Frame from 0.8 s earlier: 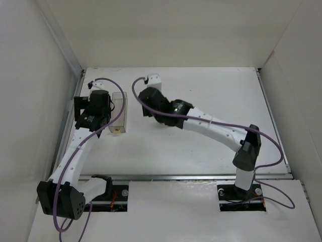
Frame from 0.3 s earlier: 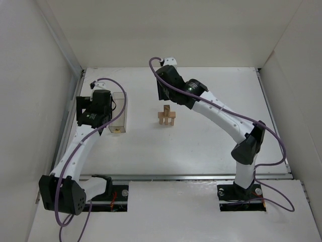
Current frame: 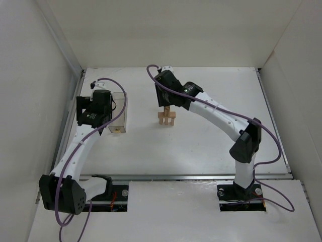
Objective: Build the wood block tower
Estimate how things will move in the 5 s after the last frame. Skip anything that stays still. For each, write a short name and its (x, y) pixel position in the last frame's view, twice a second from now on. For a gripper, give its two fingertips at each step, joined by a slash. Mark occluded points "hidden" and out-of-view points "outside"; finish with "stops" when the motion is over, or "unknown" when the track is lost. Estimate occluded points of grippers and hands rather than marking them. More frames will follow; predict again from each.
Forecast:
robot's right gripper: (161, 100)/(167, 99) (164, 104)/(169, 103) stops

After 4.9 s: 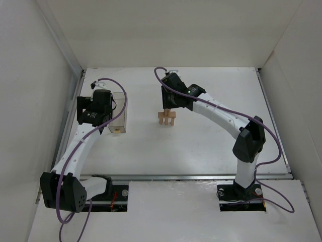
robot's right gripper: (165, 104)/(171, 104) (165, 104)/(171, 103) (164, 102)/(169, 102) (164, 102)/(170, 101) (164, 102)/(170, 102) (164, 104)/(170, 103) (165, 104)/(170, 104) (164, 104)/(170, 104) (159, 105)/(175, 103) (193, 74)/(212, 79) (237, 69)/(253, 82)

